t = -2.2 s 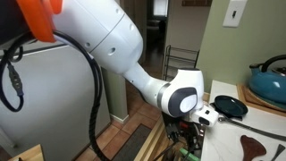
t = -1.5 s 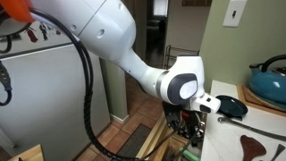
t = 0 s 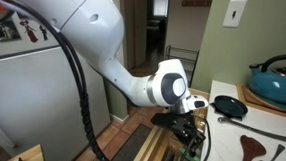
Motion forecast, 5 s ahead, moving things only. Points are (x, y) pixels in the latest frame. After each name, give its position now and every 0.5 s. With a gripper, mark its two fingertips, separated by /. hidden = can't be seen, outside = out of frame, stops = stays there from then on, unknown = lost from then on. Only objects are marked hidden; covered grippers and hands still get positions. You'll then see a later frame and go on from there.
gripper: (193, 154)/(193, 154) (193, 154)/(193, 154) (193, 153)/(193, 153) (193, 154)/(193, 153) (186, 146)/(186, 146) (185, 125)/(179, 123) (163, 113)/(153, 104) (155, 116)/(148, 104) (155, 121)/(149, 108) (157, 123)/(153, 110) (158, 126)/(154, 113)

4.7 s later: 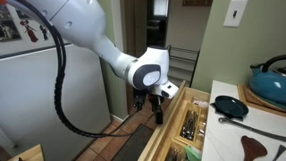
wooden cutlery drawer: (183, 131) (183, 131) (181, 131) (181, 131) (180, 131) (173, 128) (167, 127) stops
flat green plastic item: (194, 155) (194, 155) (193, 155) (193, 155) (192, 155) (185, 154) (180, 152) stops
gripper: (158, 124)/(154, 111) (157, 126)/(154, 113) (163, 116)/(155, 104) (168, 123)/(154, 112) (159, 129)/(143, 119) (150, 127)/(134, 118) (155, 127)/(139, 117) (171, 133)/(159, 122) (184, 149)/(172, 133) (179, 154)/(176, 147) (182, 149)/(182, 149)

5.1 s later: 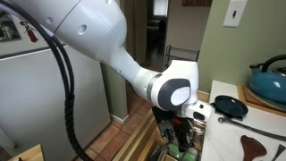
wooden cutlery drawer: (167, 127) (167, 127) (167, 127) (167, 127) (167, 127) (167, 127) (170, 127) (182, 131) (197, 135) (207, 138) (210, 139)
flat green plastic item: (182, 153) (184, 153) (182, 146) (182, 153) (183, 153) (183, 153) (186, 154) (194, 157) hidden hidden hidden
gripper: (182, 150)/(182, 150) (185, 153)/(185, 153) (182, 135)/(175, 127) (175, 130)/(160, 120) (166, 116)/(149, 112) (160, 110)/(144, 109) (166, 113)/(149, 114) (178, 118)/(161, 119) (188, 124)/(171, 121) (184, 121)/(171, 114) (185, 118)/(178, 107)

